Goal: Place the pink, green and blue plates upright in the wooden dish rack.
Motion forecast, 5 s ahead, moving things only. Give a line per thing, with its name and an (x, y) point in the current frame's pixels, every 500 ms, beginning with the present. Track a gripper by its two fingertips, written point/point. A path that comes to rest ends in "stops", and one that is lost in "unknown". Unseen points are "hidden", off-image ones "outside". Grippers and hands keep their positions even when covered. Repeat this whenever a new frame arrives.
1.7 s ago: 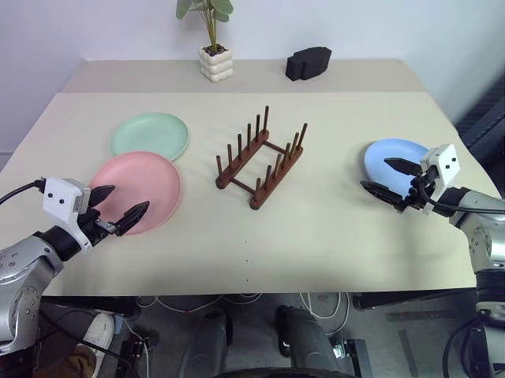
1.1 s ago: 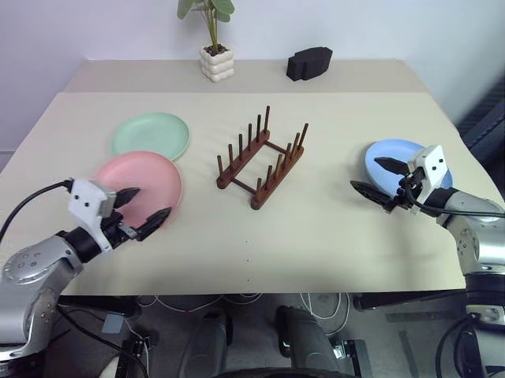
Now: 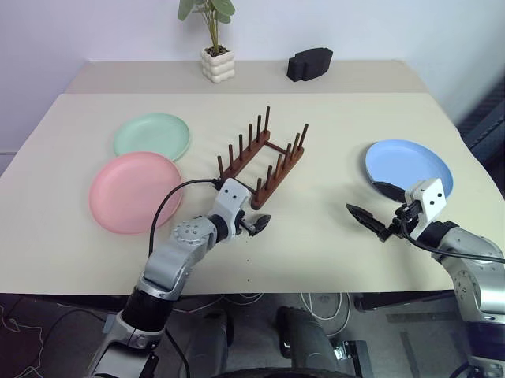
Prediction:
wooden dish rack: (262, 161) (272, 167) (282, 172) (298, 185) (299, 187) (297, 182) (295, 175) stops
left gripper: (245, 198)/(271, 215) (249, 202)/(266, 215) (252, 205)/(261, 214) (256, 209)/(263, 222) (243, 205)/(252, 231) (246, 204)/(253, 223) (253, 203)/(257, 210) (240, 205)/(247, 214) (141, 177)/(169, 183) (86, 188)/(117, 185) (95, 200)/(109, 195)
right gripper: (372, 183)/(346, 204) (361, 196)/(337, 220) (350, 210)/(328, 235) (354, 221)/(332, 246) (353, 227)/(338, 244) (345, 218)/(336, 227) (336, 204)/(332, 209) (337, 205)/(334, 208) (332, 196)/(330, 199) (319, 191)/(317, 194) (312, 194)/(310, 197)

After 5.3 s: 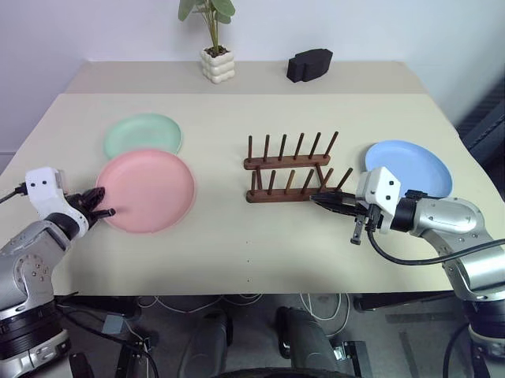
pink plate: (145, 191) (175, 159) (211, 141) (218, 137) (218, 137) (229, 133) (206, 89) (199, 67) (182, 91) (172, 102) (172, 101)
wooden dish rack: (294, 172) (294, 172) (294, 172) (294, 172) (294, 172) (299, 175) (301, 176) (301, 176) (301, 176) (303, 175) (305, 172)
left gripper: (101, 193)/(104, 188) (104, 147)/(123, 143) (111, 114)/(149, 111) (160, 140)/(191, 137) (188, 147)/(208, 143) (196, 145)/(203, 144) (170, 111)/(175, 108) (154, 84)/(159, 80) (137, 101)/(142, 99) (128, 110)/(133, 108) (128, 110)/(133, 108)
right gripper: (311, 195)/(309, 198) (280, 161)/(277, 183) (243, 130)/(236, 173) (263, 120)/(252, 167) (277, 124)/(265, 170) (281, 126)/(268, 171) (280, 127)/(267, 171) (315, 157)/(300, 200) (303, 210)/(299, 221) (288, 208)/(285, 211) (283, 205)/(281, 209)

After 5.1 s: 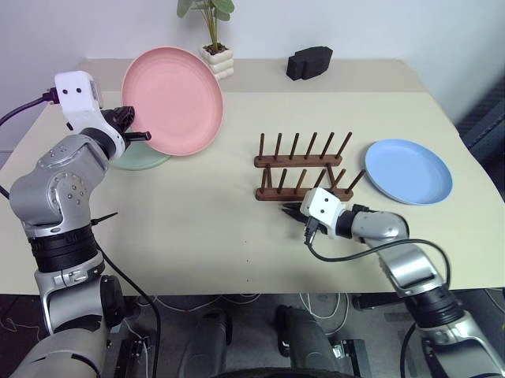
pink plate: (173, 101) (208, 45) (255, 39) (252, 50) (287, 38) (335, 25) (374, 66) (371, 100) (366, 112) (361, 130) (357, 144)
left gripper: (129, 110)/(133, 108) (157, 57)/(163, 54) (197, 50)/(204, 47) (195, 64)/(201, 61) (163, 77)/(182, 78) (126, 94)/(162, 100) (183, 174)/(210, 196) (220, 199)/(240, 227) (219, 200)/(239, 227) stops
right gripper: (282, 205)/(281, 209) (255, 91)/(243, 139) (237, 95)/(233, 139) (236, 109)/(238, 117) (271, 92)/(268, 100) (315, 71)/(307, 78) (375, 84)/(369, 87) (385, 106)/(379, 107) (382, 113)/(377, 114) (383, 115)/(375, 116) (407, 105)/(394, 106)

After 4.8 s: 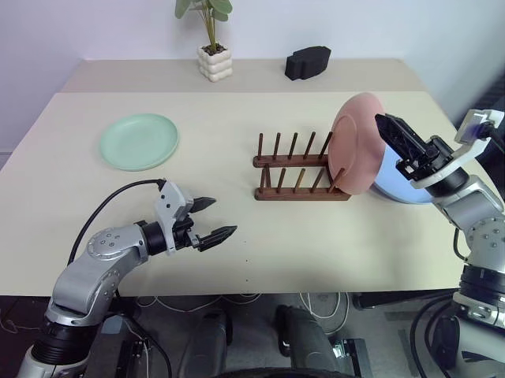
green plate: (140, 142) (140, 142) (140, 142) (141, 141) (148, 136) (162, 66) (217, 53) (248, 58) (252, 61) (270, 41) (300, 8)
left gripper: (216, 200)/(238, 226) (215, 198)/(237, 225) (126, 157)/(158, 160) (104, 153)/(127, 149) (113, 154)/(122, 151) (114, 82)/(120, 79) (163, 49)/(168, 46) (190, 43)/(196, 42) (193, 45)/(205, 45) (160, 63)/(191, 65) (117, 110)/(156, 119)
right gripper: (386, 114)/(375, 116) (440, 92)/(424, 91) (403, 83)/(381, 106) (326, 113)/(308, 151) (288, 138)/(273, 178) (273, 130)/(259, 171) (260, 103)/(250, 145) (250, 112)/(247, 140) (246, 122)/(248, 133) (260, 94)/(258, 102) (285, 47)/(275, 54)

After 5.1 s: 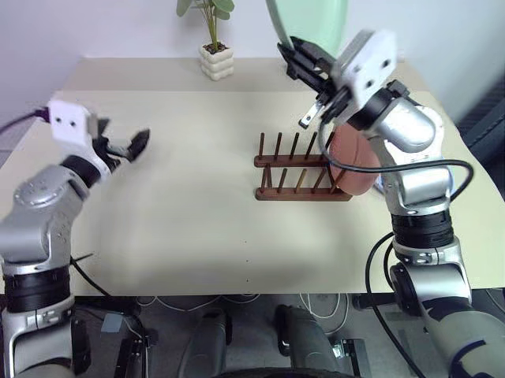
pink plate: (357, 144) (357, 144) (357, 144) (357, 144) (357, 144) (357, 144) (357, 144) (357, 144) (362, 145) (377, 146) (377, 146)
green plate: (306, 2) (303, 53) (314, 85) (314, 105) (314, 118) (314, 132) (317, 139) (319, 141) (335, 149) stops
left gripper: (108, 120)/(148, 130) (179, 171)/(205, 195) (217, 186)/(238, 215) (218, 187)/(240, 215) stops
right gripper: (290, 37)/(278, 44) (309, 77)/(301, 80) (321, 102)/(314, 104) (322, 112)/(315, 114) (321, 118)/(313, 120) (320, 124)/(312, 126) (335, 120)/(311, 126) (339, 107)/(315, 119) (341, 89)/(316, 111) (388, 61)/(356, 91) (485, 112)/(447, 132)

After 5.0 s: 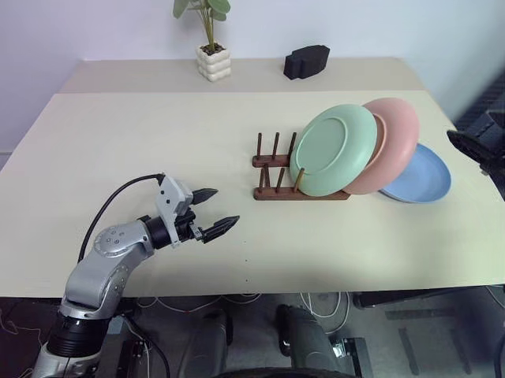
blue plate: (408, 172) (413, 172) (417, 172) (466, 114) (446, 4) (295, 24) (279, 87) (275, 103) (281, 113) (281, 129) (276, 144)
left gripper: (219, 190)/(240, 217) (219, 190)/(241, 216) (220, 190)/(241, 215) (221, 189)/(243, 215) (219, 186)/(241, 212) (203, 182)/(226, 206) (198, 179)/(222, 202) stops
right gripper: (485, 112)/(447, 132) (449, 148)/(427, 162) (412, 184)/(406, 192) (436, 137)/(431, 144) (421, 40)/(414, 49) (303, 71)/(292, 80) (285, 98)/(277, 99) (280, 104)/(273, 104) (285, 111)/(278, 111) (289, 118)/(278, 117) (292, 119)/(271, 117)

